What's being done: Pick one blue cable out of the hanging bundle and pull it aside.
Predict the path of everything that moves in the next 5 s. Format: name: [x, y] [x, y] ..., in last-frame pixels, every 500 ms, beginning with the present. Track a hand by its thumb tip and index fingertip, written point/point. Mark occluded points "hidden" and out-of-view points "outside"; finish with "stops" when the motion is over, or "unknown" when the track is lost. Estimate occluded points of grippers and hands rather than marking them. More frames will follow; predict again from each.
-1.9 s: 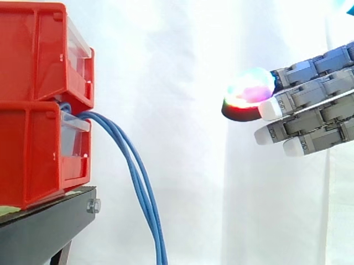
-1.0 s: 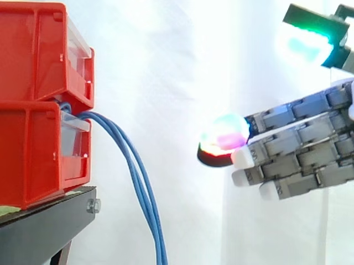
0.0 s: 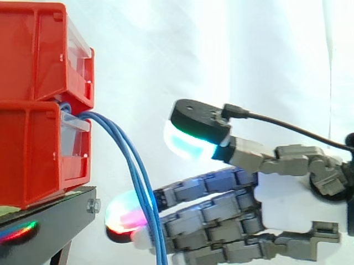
blue cable: [141, 171] [141, 171] [145, 170] [153, 168] [168, 165] [179, 156] [188, 150] [184, 162] [195, 144] [213, 124] [212, 119]
blue cable: [137, 174] [138, 174] [141, 173] [150, 171] [165, 166] [187, 151] [194, 144] [184, 161] [188, 153] [215, 127] [207, 122]
blue cable: [134, 177] [134, 177] [138, 175] [146, 173] [161, 168] [173, 156] [183, 152] [179, 164] [183, 152] [191, 132] [190, 127]
five-fingered robot hand: [173, 140]/[113, 213] [153, 125]/[93, 204] [149, 131]/[100, 193] [150, 125]/[106, 184] [150, 131]/[108, 161] [149, 88]/[111, 134] [154, 108]/[121, 132] [165, 139]/[137, 164] [174, 127]/[149, 144] [180, 81]/[154, 116] [176, 88]/[154, 112]

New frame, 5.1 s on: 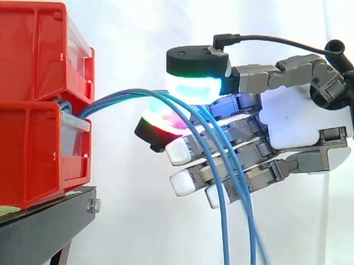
blue cable: [211, 118] [212, 118] [211, 124] [210, 127] [209, 128] [216, 125] [218, 132] [219, 141] [216, 139] stops
blue cable: [203, 123] [133, 174] [141, 173] stops
blue cable: [190, 126] [136, 173] [138, 175] stops
five-fingered robot hand: [175, 92]/[154, 111] [186, 93]/[157, 112] [183, 99]/[165, 124] [184, 99]/[168, 131] [184, 106]/[169, 132] [190, 108]/[177, 130] [198, 117]/[182, 138] [206, 128]/[187, 150] [204, 126]/[182, 146] [202, 124]/[178, 143] [201, 125]/[179, 143]

